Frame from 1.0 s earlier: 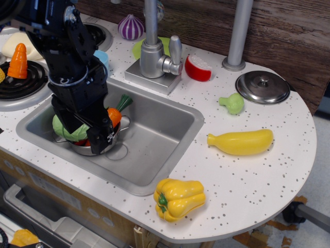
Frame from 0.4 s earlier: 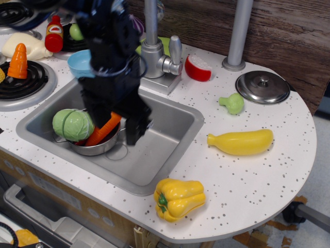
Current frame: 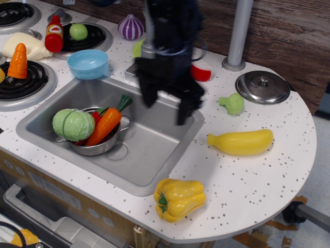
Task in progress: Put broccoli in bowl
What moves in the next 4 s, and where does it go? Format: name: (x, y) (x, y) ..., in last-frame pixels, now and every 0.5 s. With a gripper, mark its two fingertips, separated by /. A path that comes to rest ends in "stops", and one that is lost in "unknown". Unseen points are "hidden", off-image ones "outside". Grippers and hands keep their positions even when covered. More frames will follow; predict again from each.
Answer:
green toy broccoli: (233, 103) (233, 103) (233, 103) (231, 103) (228, 103) (221, 105) (198, 83) (131, 57) (76, 43)
black robot gripper: (148, 106)/(181, 124) (201, 92)/(231, 106) (224, 93)/(253, 105) (217, 97)/(244, 108) (212, 105)/(238, 114) (205, 107)/(230, 117) (181, 82)/(206, 96) (117, 54)/(138, 72) (68, 42)/(81, 56)

